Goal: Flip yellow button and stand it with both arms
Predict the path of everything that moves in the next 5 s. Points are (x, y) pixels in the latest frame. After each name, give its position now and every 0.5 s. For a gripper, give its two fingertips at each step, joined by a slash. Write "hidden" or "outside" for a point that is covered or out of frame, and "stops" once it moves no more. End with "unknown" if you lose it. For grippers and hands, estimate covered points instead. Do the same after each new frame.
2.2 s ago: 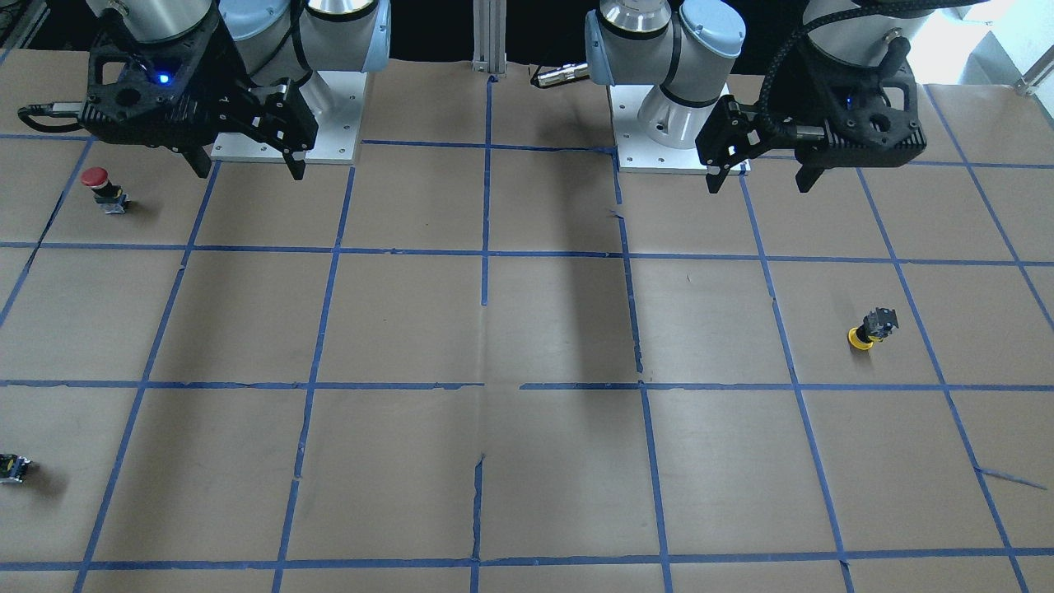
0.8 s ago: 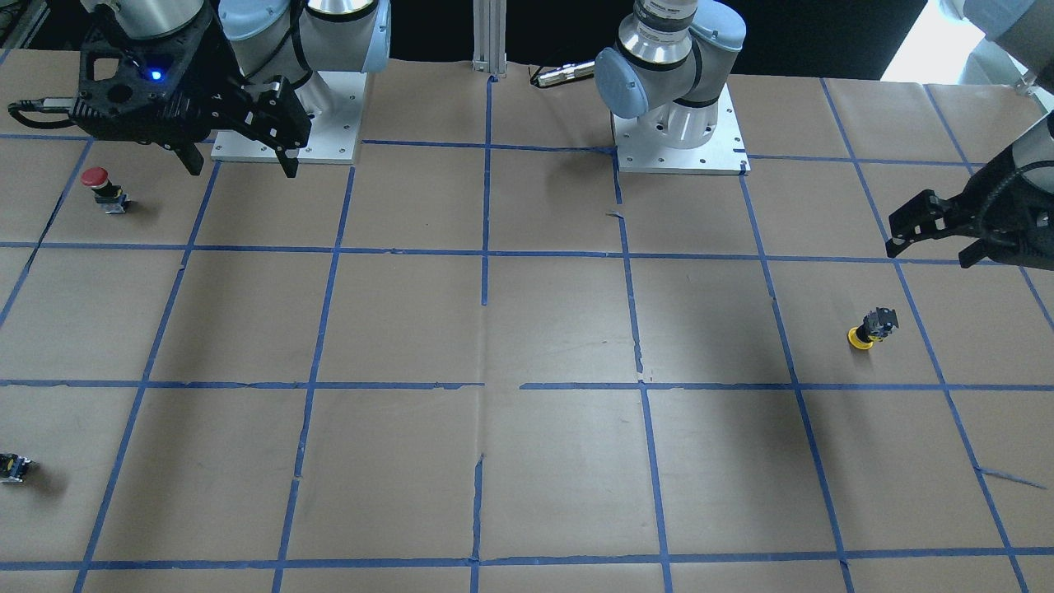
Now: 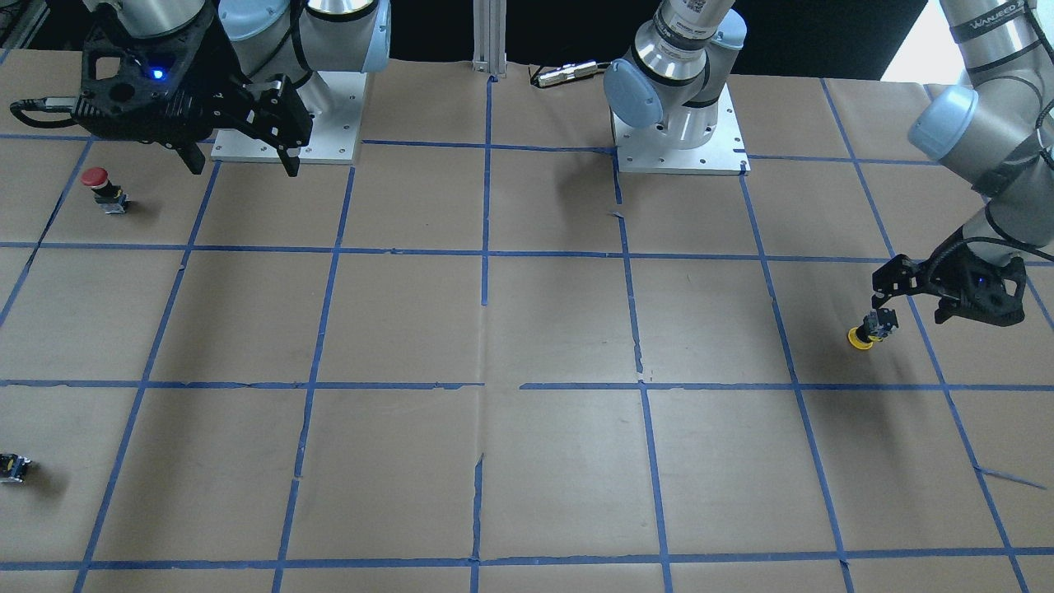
yellow push button: (873, 329) (873, 329) (870, 329) (821, 319) (773, 309) (724, 298) (633, 221) (542, 143) (450, 66) (442, 55) (441, 48)
robot's left gripper: (933, 319)/(875, 305) (914, 325)/(860, 311) (902, 325)/(854, 314) (887, 325)/(868, 321) (870, 319)/(851, 315) (747, 288)/(726, 283) (601, 232)/(585, 221) (496, 124)/(487, 107) (463, 60)/(460, 42) (460, 62)/(457, 43) (458, 51)/(457, 30)
robot's right gripper: (292, 168)/(204, 167) (292, 168)/(205, 167) (293, 168)/(206, 167) (294, 168)/(206, 168) (292, 169)/(205, 168) (293, 169)/(206, 168) (283, 171)/(196, 168) (284, 175)/(198, 171) (276, 177)/(196, 168) (295, 146)/(255, 145) (358, 27)/(349, 48)

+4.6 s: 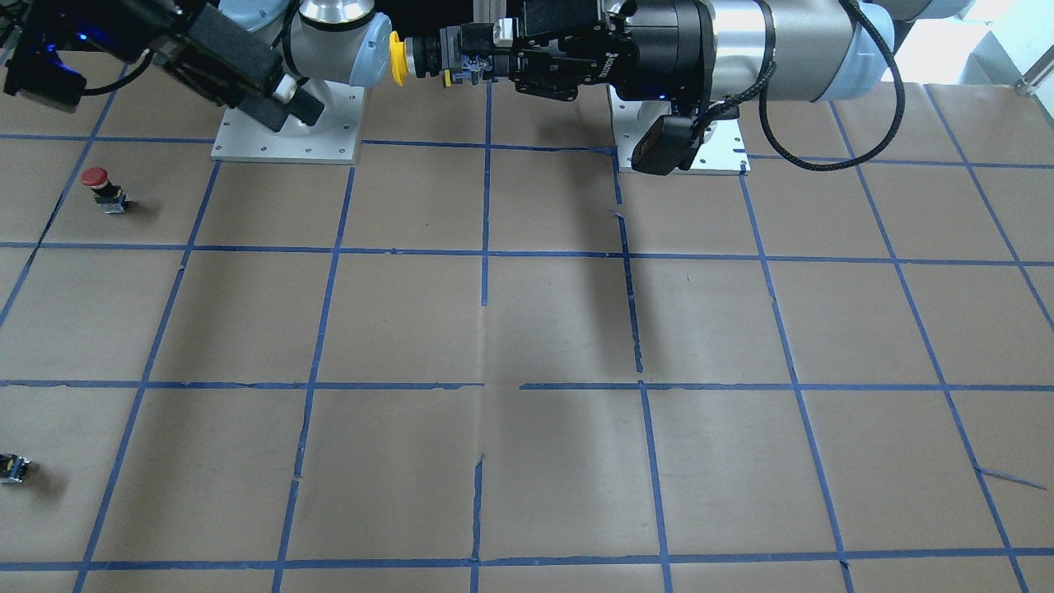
yellow push button: (441, 54) (441, 47) (441, 47) (441, 49) (441, 50) (441, 50) (441, 51) (442, 51) (433, 56) (382, 82) (317, 122)
robot's left gripper: (459, 59)/(457, 40) (458, 51)/(457, 30) (458, 51)/(457, 30) (458, 53)/(457, 31) (458, 55)/(457, 32) (458, 54)/(457, 32) (458, 54)/(457, 31) (458, 55)/(457, 33) (471, 67)/(472, 12) (486, 95)/(479, 46) (522, 180)/(496, 155)
robot's right gripper: (315, 117)/(283, 123) (360, 12)/(357, 36) outside/(373, 28) (375, 13)/(379, 39) (376, 10)/(383, 38) (397, 31)/(400, 53) (430, 25)/(426, 44) (433, 23)/(430, 38) (432, 24)/(429, 38) (387, 46)/(385, 58) (319, 108)/(305, 118)

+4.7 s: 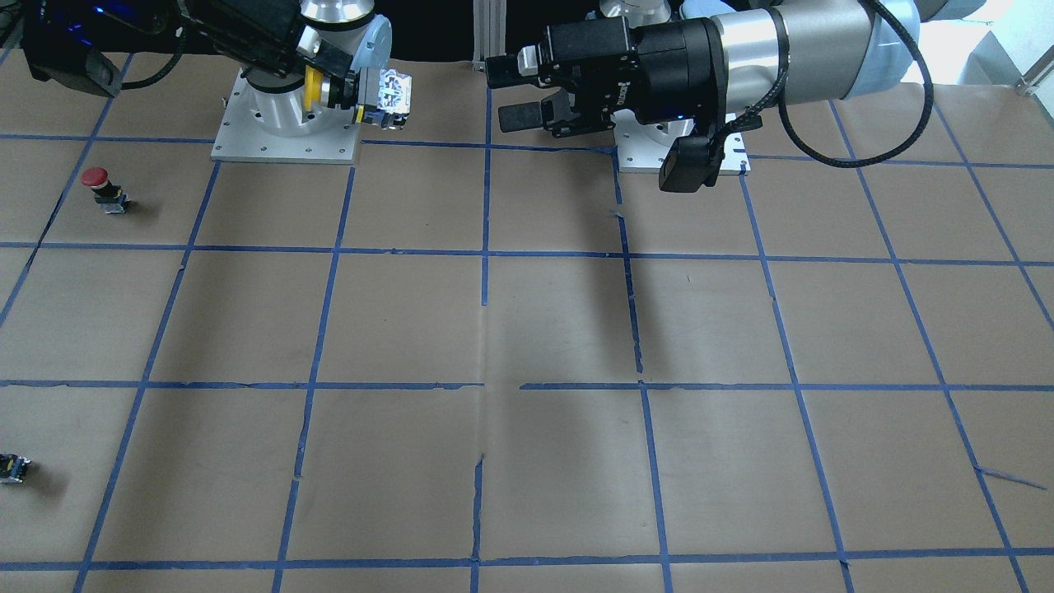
yellow push button: (357, 94) (281, 147) (205, 200) (128, 254) (93, 280) (69, 298) stops
robot's left gripper: (498, 123)/(484, 82) (550, 214)/(516, 198) (622, 267)/(574, 267) (688, 271)/(627, 276) (767, 220)/(692, 226) (802, 200)/(719, 203) (804, 201)/(720, 198) (799, 223)/(714, 221) (787, 211)/(705, 211) stops
robot's right gripper: (349, 68)/(344, 79) (294, 139)/(273, 148) (229, 204)/(204, 217) (135, 245)/(113, 260) (80, 276)/(62, 292) (68, 290)/(53, 307) (67, 284)/(45, 308) (12, 273)/outside outside (49, 206)/outside (242, 207)/(150, 219)

